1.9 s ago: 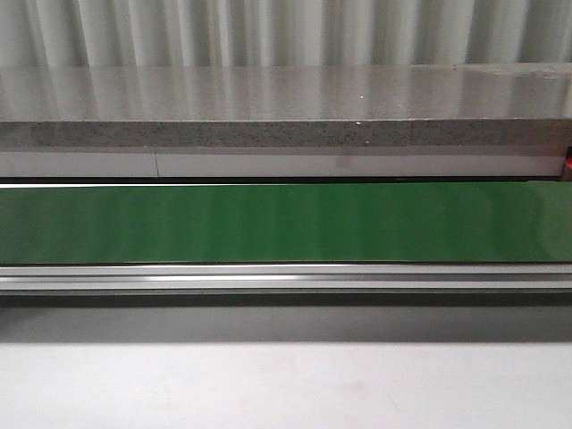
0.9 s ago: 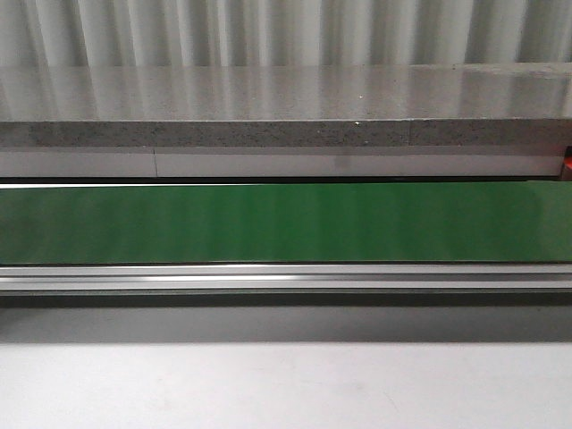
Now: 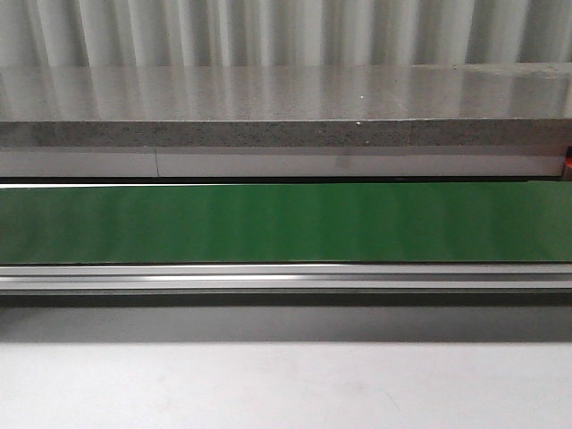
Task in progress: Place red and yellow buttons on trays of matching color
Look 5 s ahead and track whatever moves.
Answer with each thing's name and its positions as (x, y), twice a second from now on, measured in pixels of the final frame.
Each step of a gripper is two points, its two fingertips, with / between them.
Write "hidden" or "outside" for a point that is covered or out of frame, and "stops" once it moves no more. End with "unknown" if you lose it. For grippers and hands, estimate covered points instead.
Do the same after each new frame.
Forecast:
red mushroom push button: hidden hidden hidden (37, 191) (75, 191) (114, 190) (150, 190) (188, 189) (226, 189) (264, 188) (303, 188)

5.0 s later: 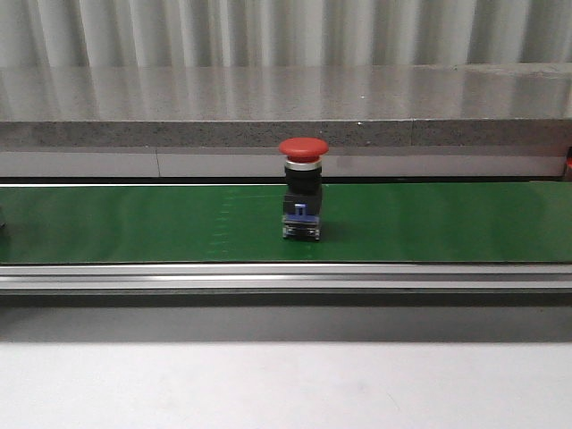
red mushroom push button: (303, 188) (338, 188) (377, 188) (416, 187) (457, 187) hidden hidden hidden hidden hidden hidden
yellow mushroom push button: (0, 192) (2, 192) (36, 192) (72, 191) (110, 190) (149, 190) (187, 190) (226, 189) (264, 189) (302, 189) (342, 189)
black robot gripper: outside outside outside (561, 76)/(570, 63) (443, 150)/(528, 143) outside outside outside outside outside outside

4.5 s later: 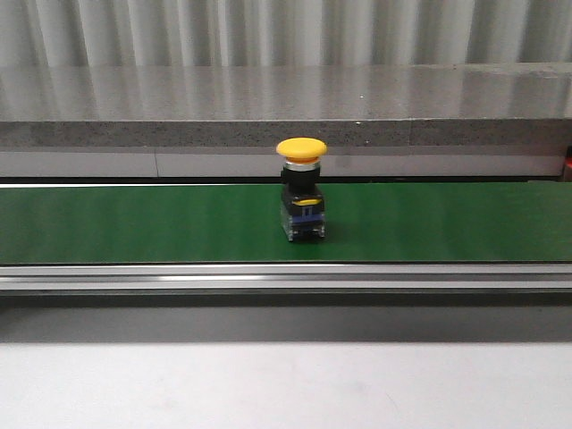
yellow mushroom push button: (302, 189) (342, 189) (382, 189) (419, 188) (454, 188) (490, 187) (557, 134) hidden hidden hidden hidden
black robot gripper: outside outside outside outside outside (479, 193)/(506, 191) (553, 136)/(559, 134) outside outside outside outside

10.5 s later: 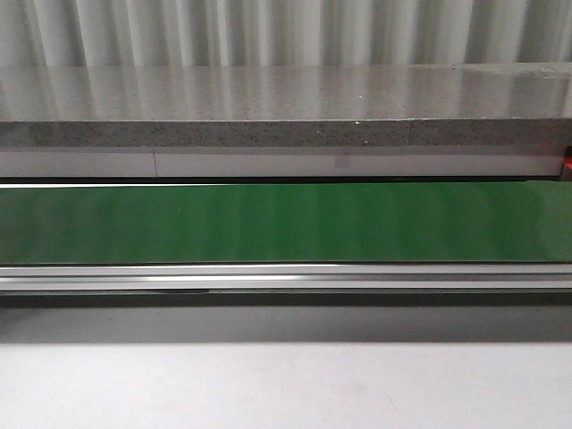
yellow mushroom push button: hidden hidden hidden (0, 189) (21, 188) (58, 187) (96, 187) (134, 186) (173, 186) (211, 186) (246, 186)

